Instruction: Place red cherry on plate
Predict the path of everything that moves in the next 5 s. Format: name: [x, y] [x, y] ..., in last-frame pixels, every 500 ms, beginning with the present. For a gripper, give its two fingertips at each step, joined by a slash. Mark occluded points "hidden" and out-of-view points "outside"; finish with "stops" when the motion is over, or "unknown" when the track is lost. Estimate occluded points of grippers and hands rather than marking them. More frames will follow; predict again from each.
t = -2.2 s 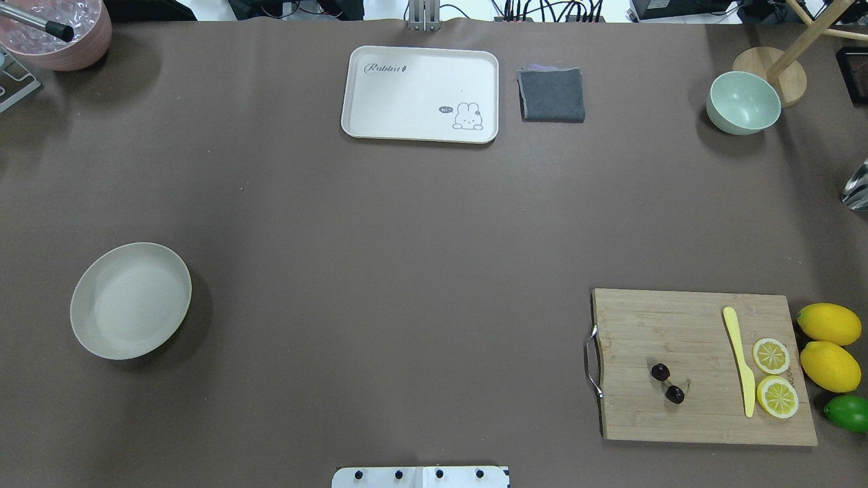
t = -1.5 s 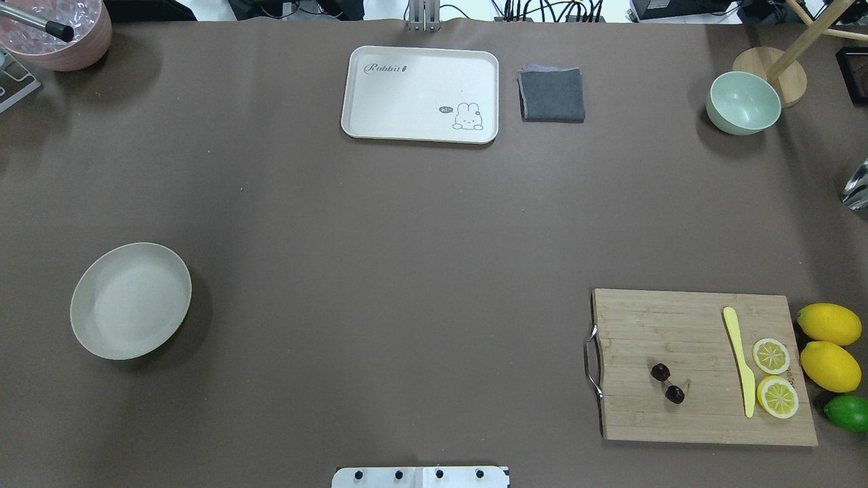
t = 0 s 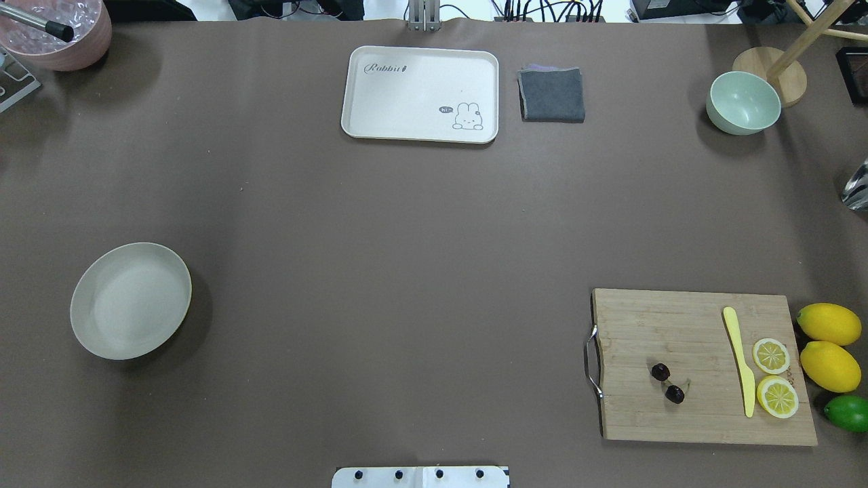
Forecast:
round cream plate: [132, 301] [132, 301] [132, 301] [132, 301] [132, 301] [132, 301] [139, 302] [135, 302] [133, 296] [156, 260] [214, 228]
robot's left gripper: outside outside outside/[11, 241] [30, 254]/[60, 257] [48, 268]/[77, 271] [76, 279]/[101, 280] [91, 281]/[100, 282] [89, 281]/[90, 281] [92, 285]/[93, 285] [102, 250]/[103, 250] [164, 203]/[166, 203]

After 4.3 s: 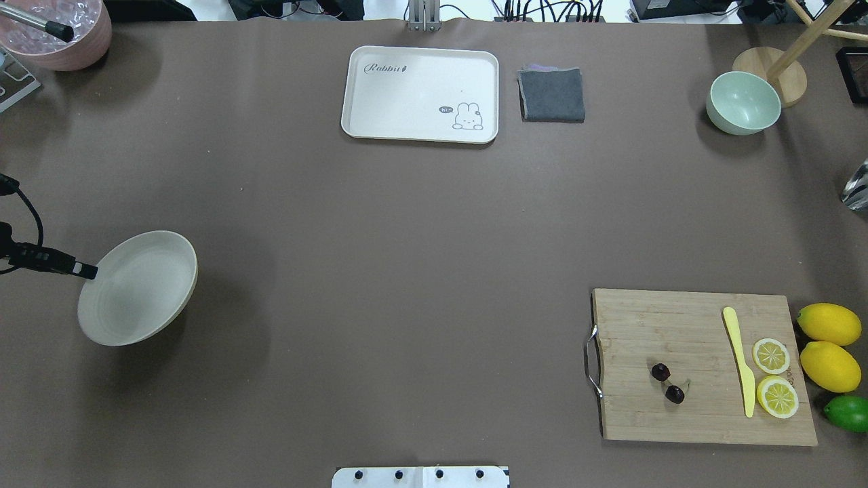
round cream plate: [137, 287] [179, 227] [262, 238] [350, 256] [403, 268] stops
robot's left gripper: [95, 273]/[96, 274] [125, 220]/[126, 220] [232, 199]/[234, 199] [321, 229]/[323, 229] [349, 257]/[350, 257] [352, 257]/[354, 257] [340, 245]/[369, 247] [261, 213]/[305, 212] [63, 182]/[100, 184] outside outside

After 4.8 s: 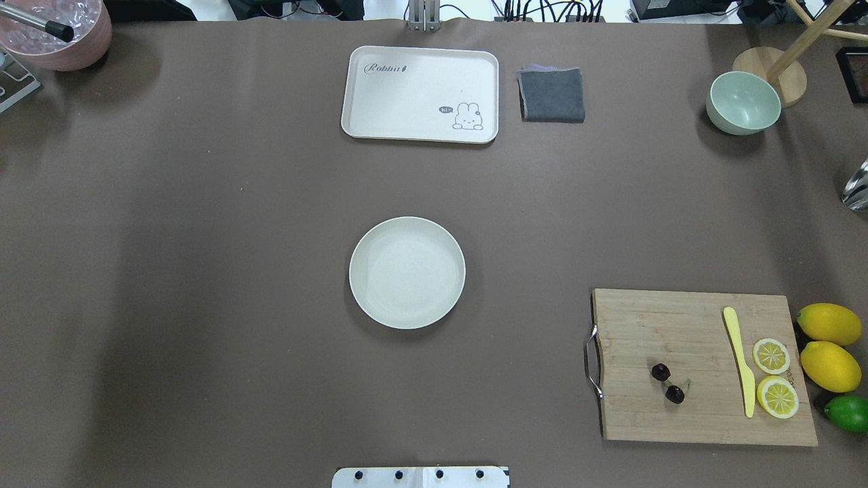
robot's right gripper: outside outside [848, 250]/outside [703, 301]/[765, 293] [640, 338]/[699, 328] [653, 357]/[706, 346] [654, 367]/[704, 356] [646, 377]/[694, 368] [647, 384]/[690, 375] [651, 388]/[686, 381] [662, 388]/[672, 385]

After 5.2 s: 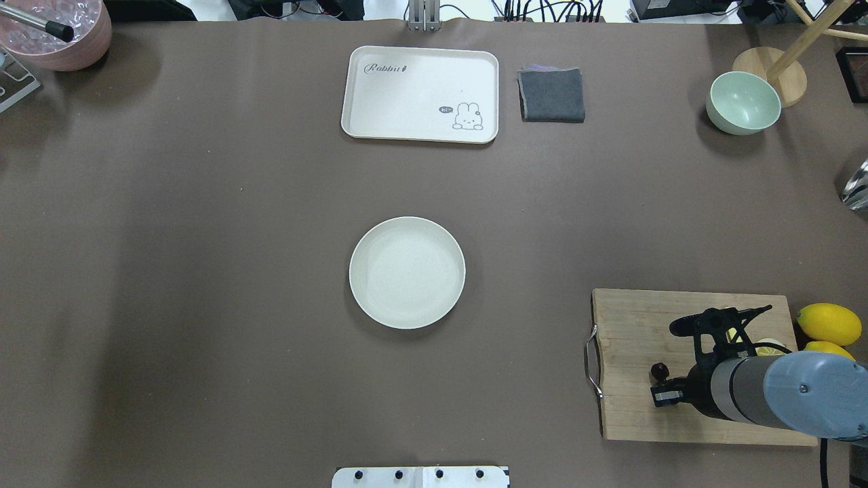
pair of dark red cherries: [669, 384] [667, 381] [659, 333] [650, 281] [551, 259] [461, 273] [407, 272] hidden [407, 277] [409, 285] [410, 289]
robot's right gripper: [663, 387]/[670, 385] [668, 384]/[676, 383] [700, 352]/[708, 351] [677, 279]/[687, 278] [551, 254]/[561, 254] [455, 271]/[463, 271] [406, 272]/[414, 272] [391, 280]/[398, 280] [399, 277]/[406, 276] [401, 281]/[422, 279] [379, 277]/[431, 274]

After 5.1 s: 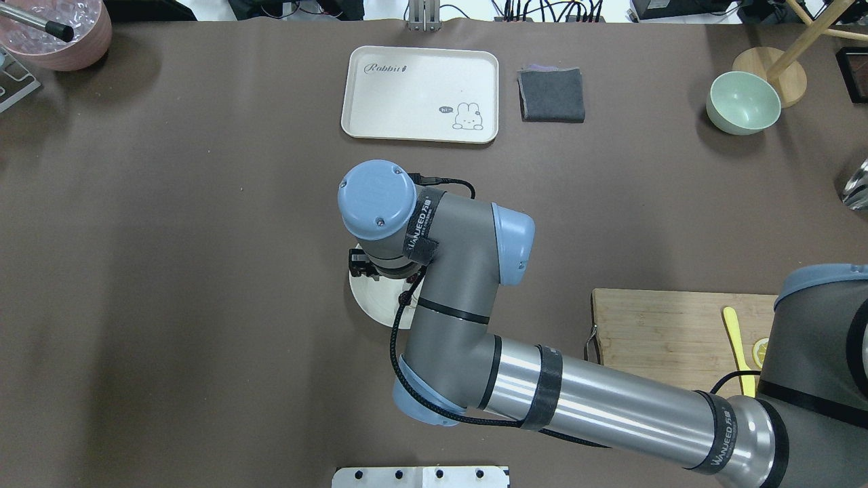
robot's right gripper: [380, 276]/[433, 274] [452, 262]/[509, 257] [608, 208]/[665, 194] [765, 191]/[819, 170] outside outside outside outside outside outside outside

